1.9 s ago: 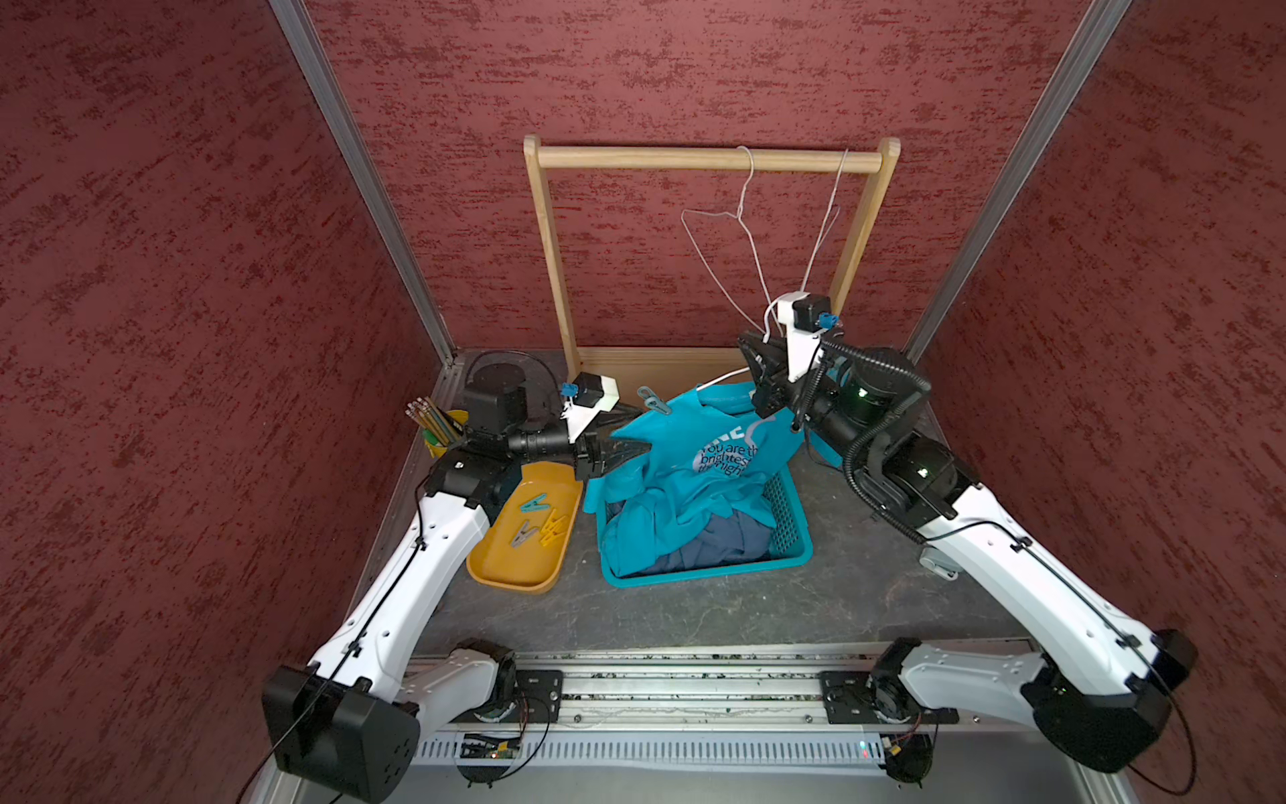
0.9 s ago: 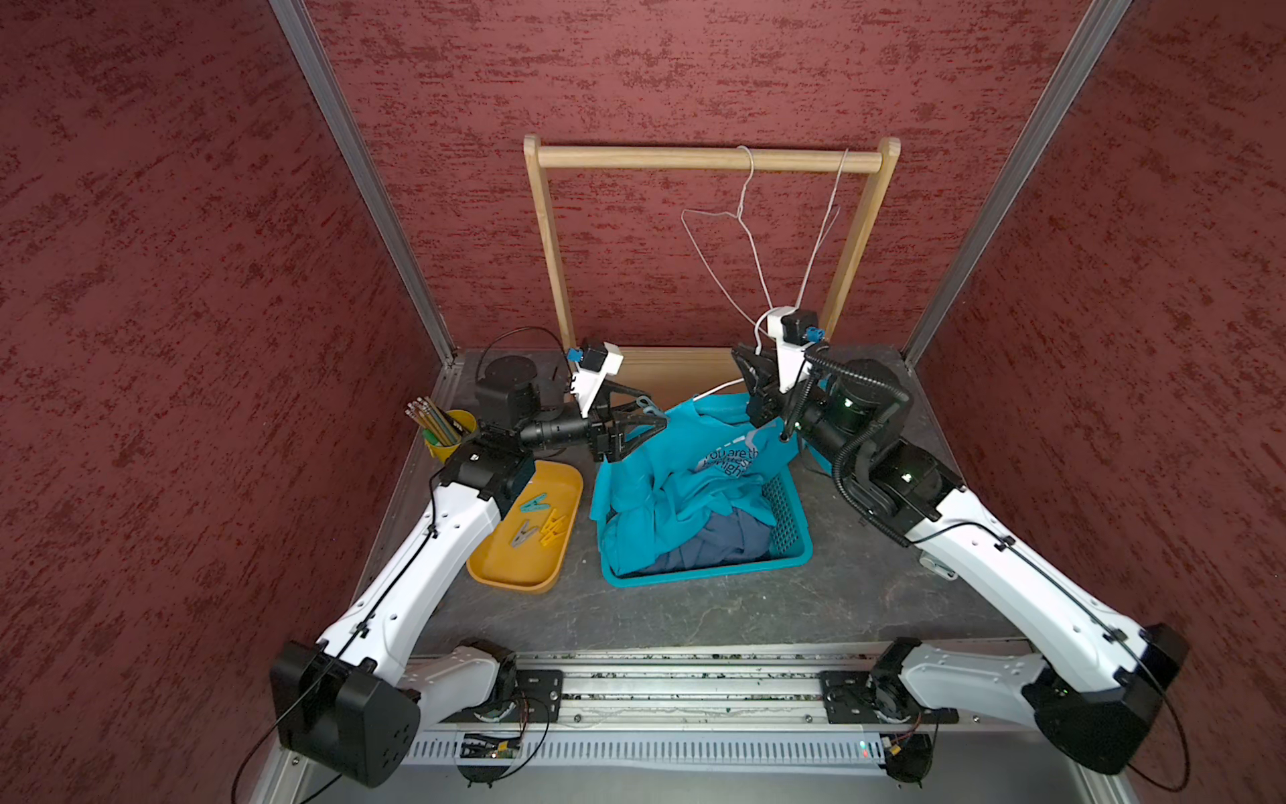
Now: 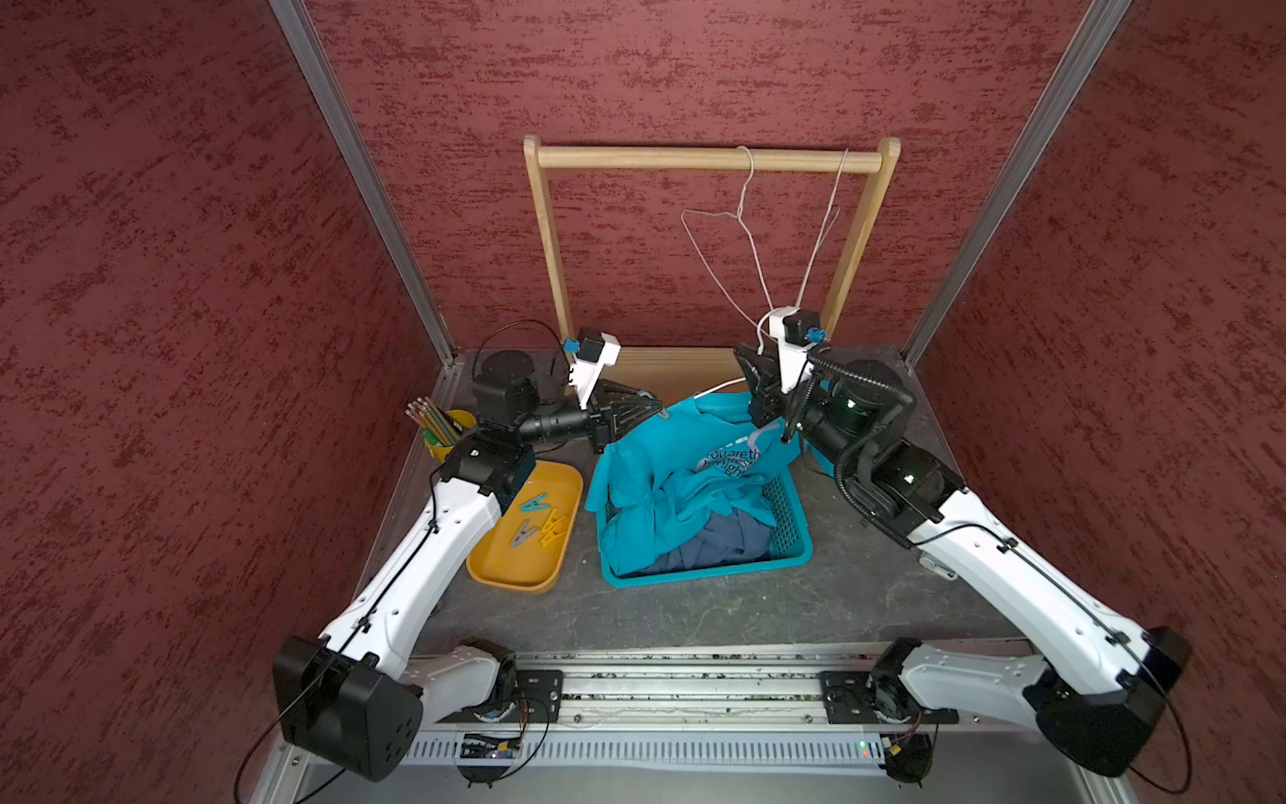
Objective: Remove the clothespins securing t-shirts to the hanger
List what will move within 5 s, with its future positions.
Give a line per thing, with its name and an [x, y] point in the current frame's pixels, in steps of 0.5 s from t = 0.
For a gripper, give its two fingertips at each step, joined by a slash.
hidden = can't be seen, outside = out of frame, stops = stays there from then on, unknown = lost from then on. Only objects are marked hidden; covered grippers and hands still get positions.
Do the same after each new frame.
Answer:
teal t-shirt: [695, 472] [693, 472] [693, 472] [693, 473] [693, 474] [693, 474] [692, 478] [677, 459] [673, 454] [675, 461] [677, 470]
white wire hanger: [745, 390] [743, 390] [742, 390] [741, 391] [740, 391] [739, 392] [735, 395] [682, 369] [648, 368] [650, 378] [659, 389]
grey-blue clothespin: [655, 408] [625, 398] [541, 436] [543, 462] [545, 487] [547, 503] [547, 503] [547, 503] hidden hidden hidden
light teal clothespin: hidden hidden hidden hidden hidden hidden hidden [756, 328] [749, 340] [756, 357] [766, 375]
robot's left gripper: [656, 398]/[659, 403] [623, 388]/[626, 393] [535, 428]/[540, 426] [519, 496]/[535, 475] [514, 434]/[540, 421] [656, 370]/[681, 400] [703, 383]/[718, 408] [659, 386]/[659, 386] [620, 380]/[620, 380] [608, 408]/[608, 408] [636, 418]/[636, 418]
robot's right gripper: [738, 348]/[743, 346] [736, 349]/[741, 346] [733, 351]/[738, 348] [733, 352]/[737, 350] [732, 352]/[737, 350] [729, 353]/[734, 351] [722, 358]/[726, 355] [700, 369]/[720, 347] [781, 311]/[818, 280] [736, 383]/[755, 344] [767, 394]/[790, 348]

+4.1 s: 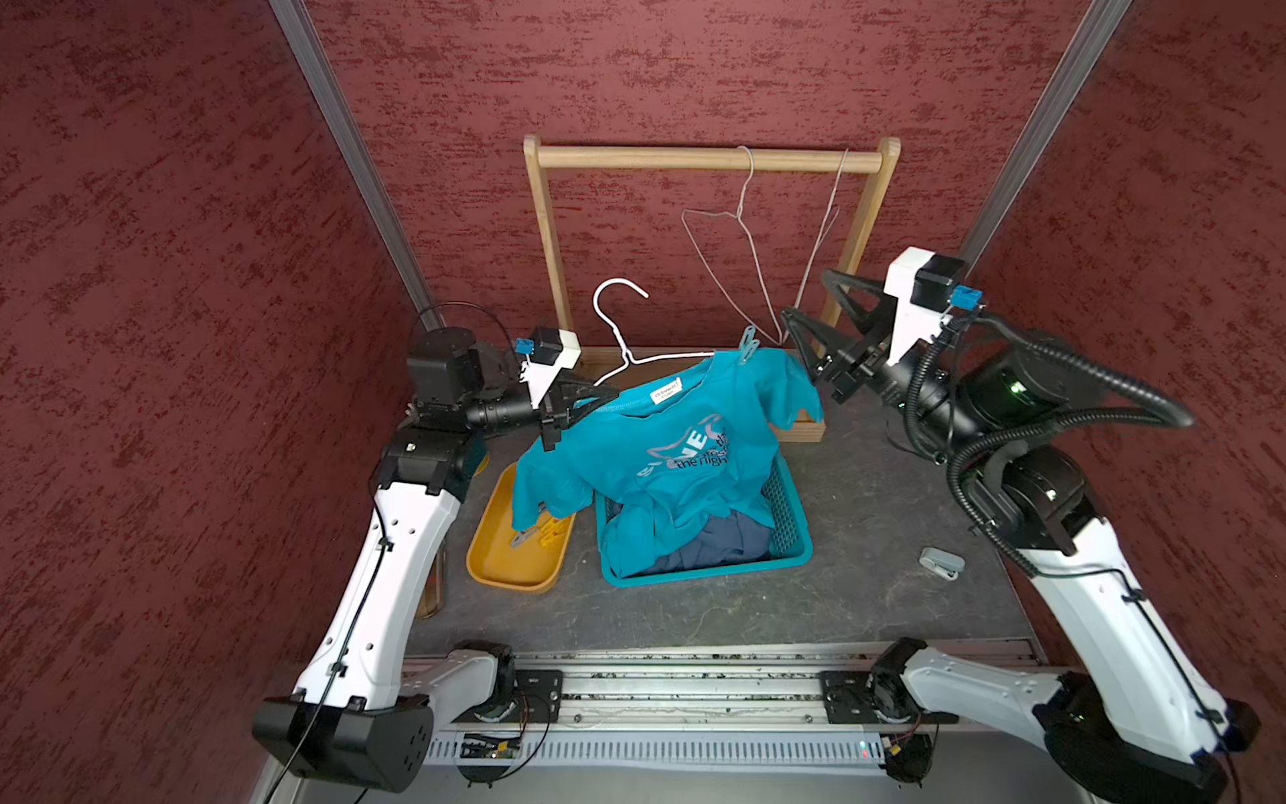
teal t-shirt: [673, 454] [675, 463] [677, 471] [679, 478] [679, 478] [679, 480] [679, 480] [680, 481] [681, 482] [686, 493] [699, 511]
white wire hanger: [643, 370] [652, 381] [660, 391] [667, 400] [667, 400] [667, 401] [667, 402] [668, 403] [670, 404] [683, 417] [700, 445]
light teal clothespin: [748, 344] [758, 361] [768, 378] [775, 392] [774, 392] [774, 393] [774, 394] [774, 395] [774, 397] [778, 392] [779, 404]
robot's left gripper: [616, 390]/[616, 390] [610, 410]/[610, 410] [638, 419]/[638, 419] [638, 428]/[638, 428] [638, 428]/[638, 428] [638, 429]/[638, 429] [638, 430]/[638, 430] [639, 430]/[639, 430] [642, 429]/[642, 429] [647, 437]/[647, 437] [689, 466]/[689, 466]
robot's right gripper: [781, 307]/[819, 275] [742, 395]/[760, 353] [769, 398]/[790, 352] [772, 408]/[779, 367] [773, 411]/[770, 376] [770, 400]/[768, 374] [770, 397]/[768, 373] [770, 387]/[769, 379] [771, 386]/[771, 379] [778, 374]/[779, 368] [784, 378]/[787, 373]

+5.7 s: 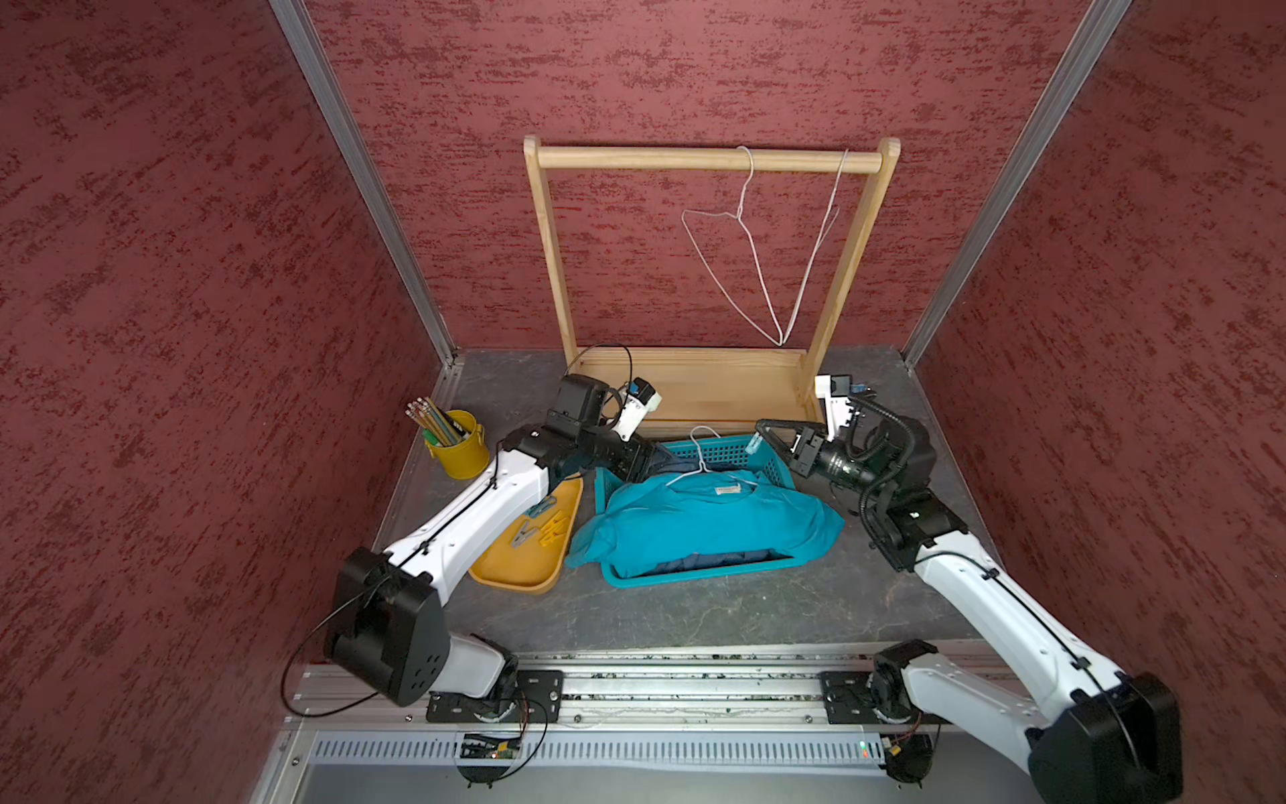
white wire hanger: [705, 476] [705, 476] [705, 476] [705, 476] [705, 476] [705, 476] [705, 476] [706, 476] [712, 473] [725, 454] [735, 445]
light teal clothespin: [756, 440] [719, 461] [683, 482] [659, 483] [621, 484] hidden [543, 563] stops
robot's left gripper: [648, 445]/[669, 460] [682, 481]/[702, 508] [673, 478]/[690, 490] [667, 488]/[671, 491] [600, 489]/[604, 490] [543, 508]/[547, 506] [522, 520]/[547, 506] [551, 508]/[576, 501] [553, 502]/[579, 496] [564, 471]/[592, 474] [629, 449]/[653, 475]
robot's right gripper: [758, 423]/[760, 422] [701, 450]/[703, 451] [679, 469]/[682, 470] [661, 470]/[672, 473] [682, 454]/[703, 452] [679, 440]/[704, 438] [686, 437]/[712, 437] [684, 447]/[703, 447] [693, 452]/[696, 451] [708, 412]/[712, 411] [724, 405]/[728, 403]

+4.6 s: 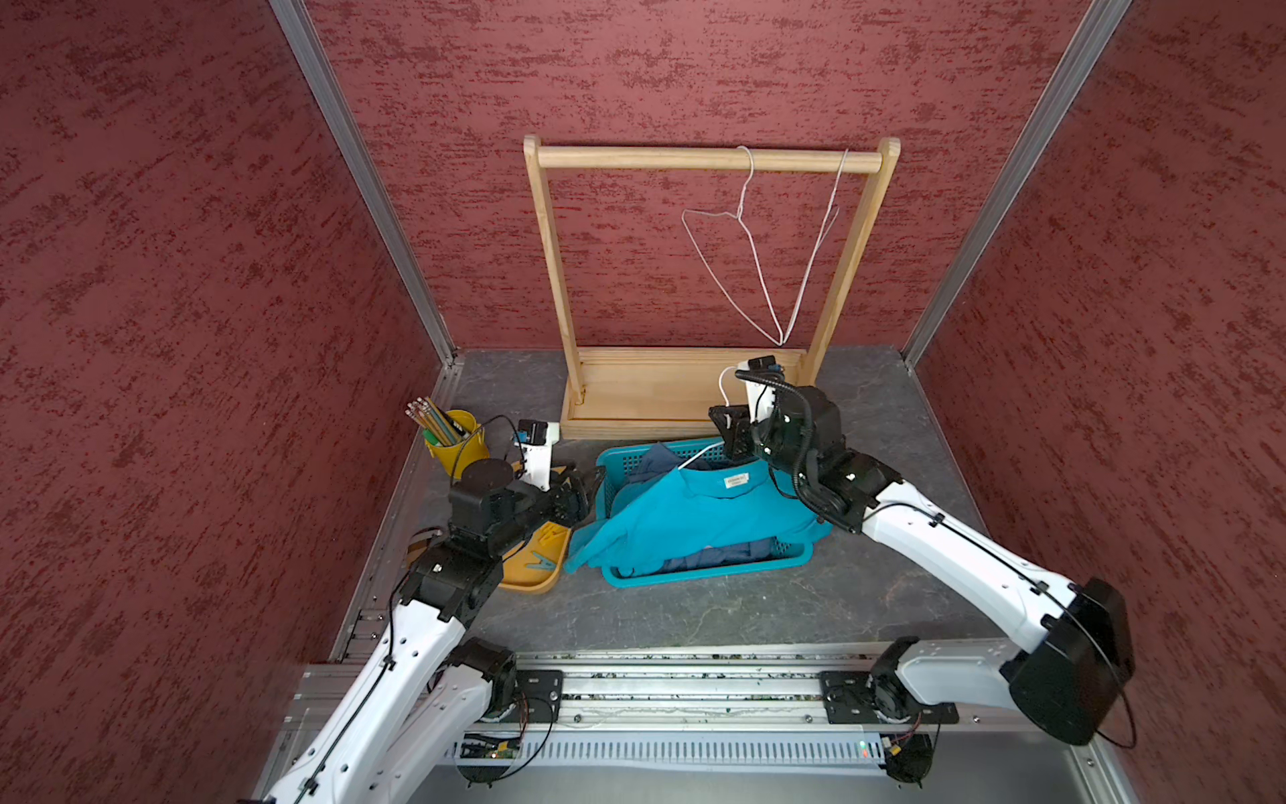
teal t-shirt: [701, 515] [701, 511] [691, 496] [681, 481] [679, 490] [680, 494] [683, 498] [688, 501] [694, 504] [710, 492] [731, 474]
white wire hanger: [727, 450] [737, 444] [712, 426] [686, 408] [687, 418] [694, 424] [702, 430] [713, 435] [724, 440] [754, 416] [777, 375]
robot's left gripper: [576, 462]/[604, 470] [646, 456]/[667, 483] [666, 488]/[669, 492] [625, 469]/[626, 470] [615, 479]/[615, 480] [619, 491]/[619, 492] [631, 492]/[631, 493] [656, 493]/[656, 494] [666, 477]/[668, 494] [638, 454]/[652, 484] [631, 451]/[647, 481]
robot's right gripper: [712, 410]/[716, 409] [726, 403]/[729, 401] [720, 406]/[723, 404] [725, 404]/[755, 376] [767, 429]/[804, 393] [767, 433]/[791, 404] [764, 430]/[770, 420] [734, 430]/[743, 415] [738, 438]/[744, 429] [774, 418]/[778, 414] [815, 394]/[818, 392]

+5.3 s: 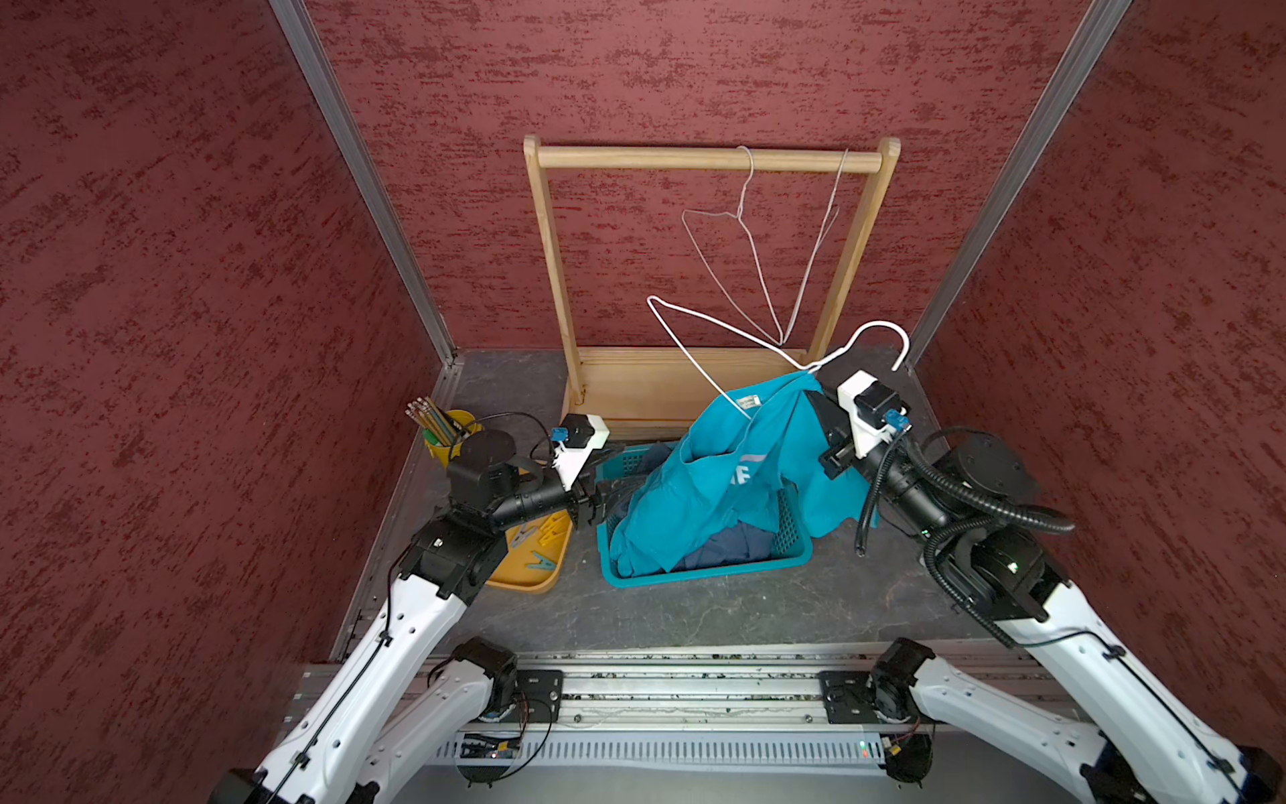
teal t-shirt: [731, 470] [715, 450] [701, 482] [693, 498] [691, 503] stops
white wire hanger: [774, 368] [735, 324] [701, 392] [675, 416] [675, 422] [675, 416] [675, 416] [671, 425] [666, 431] [650, 439] [620, 445]
robot's left gripper: [625, 447]/[643, 479] [614, 447]/[635, 478] [608, 440]/[631, 469] [663, 426]/[684, 453] [684, 421]/[705, 446] [686, 412]/[702, 430] [683, 411]/[705, 435] [679, 411]/[698, 434] [687, 414]/[707, 436] [699, 424]/[699, 425] [656, 410]/[657, 411]
robot's right gripper: [804, 384]/[807, 382] [766, 337]/[769, 335] [728, 404]/[730, 402] [700, 429]/[702, 427] [699, 439]/[701, 437] [697, 437]/[698, 435] [697, 436]/[698, 435] [697, 448]/[699, 446] [692, 454]/[693, 452] [691, 456]/[697, 449] [698, 473]/[713, 452]

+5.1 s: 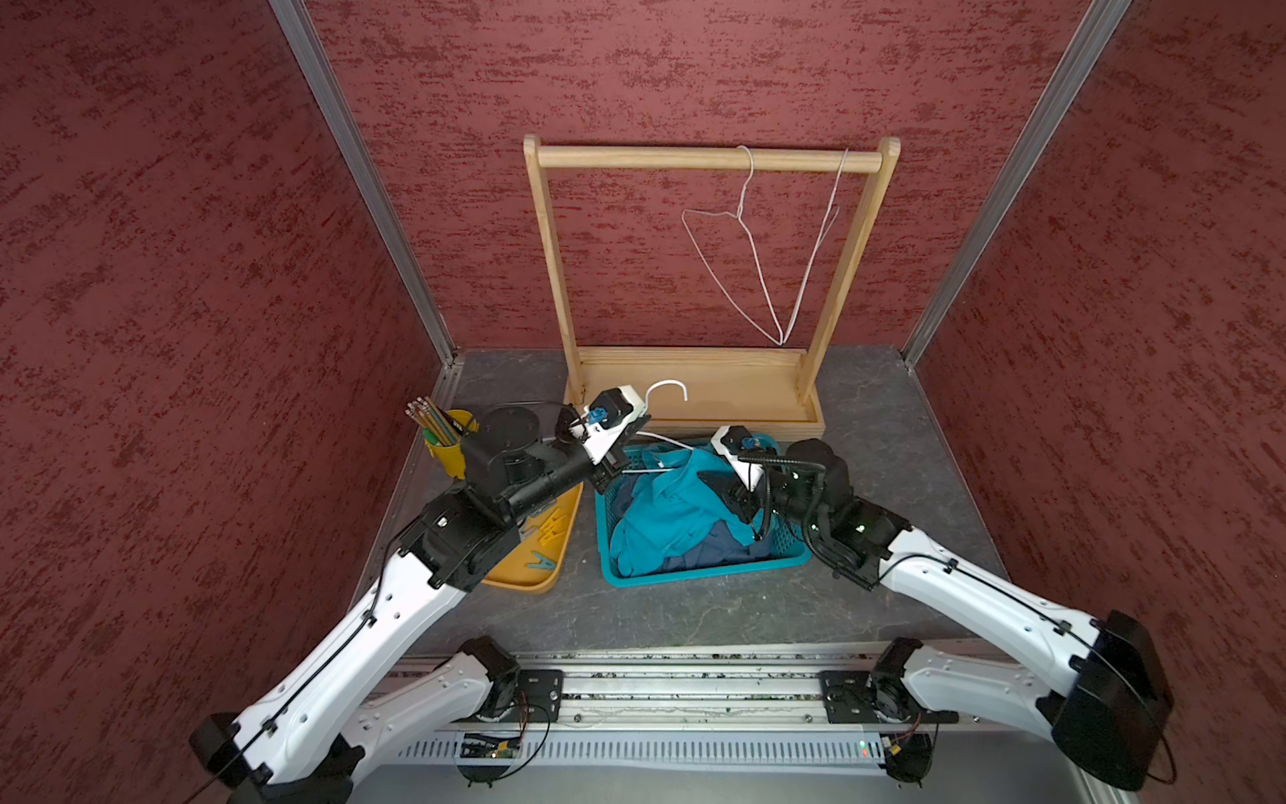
white wire hanger: [613, 446] [563, 472] [605, 445] [650, 423] [667, 427] [681, 456] [673, 448] [632, 406] [589, 322] [603, 265] [631, 239]
robot's left gripper: [647, 414]/[647, 415] [582, 449]/[583, 450] [629, 416]/[629, 417] [666, 380]/[666, 381] [619, 379]/[638, 408] [615, 420]/[621, 453] [620, 455]/[620, 455] [591, 431]/[591, 431] [552, 343]/[552, 343] [573, 284]/[573, 284] [607, 271]/[607, 271]
robot's right gripper: [698, 475]/[713, 455] [710, 487]/[728, 465] [700, 434]/[721, 402] [668, 419]/[682, 389] [683, 424]/[683, 423] [697, 458]/[697, 457] [698, 444]/[699, 443] [711, 411]/[742, 374] [731, 405]/[776, 385] [750, 413]/[797, 400] [771, 420]/[820, 411]

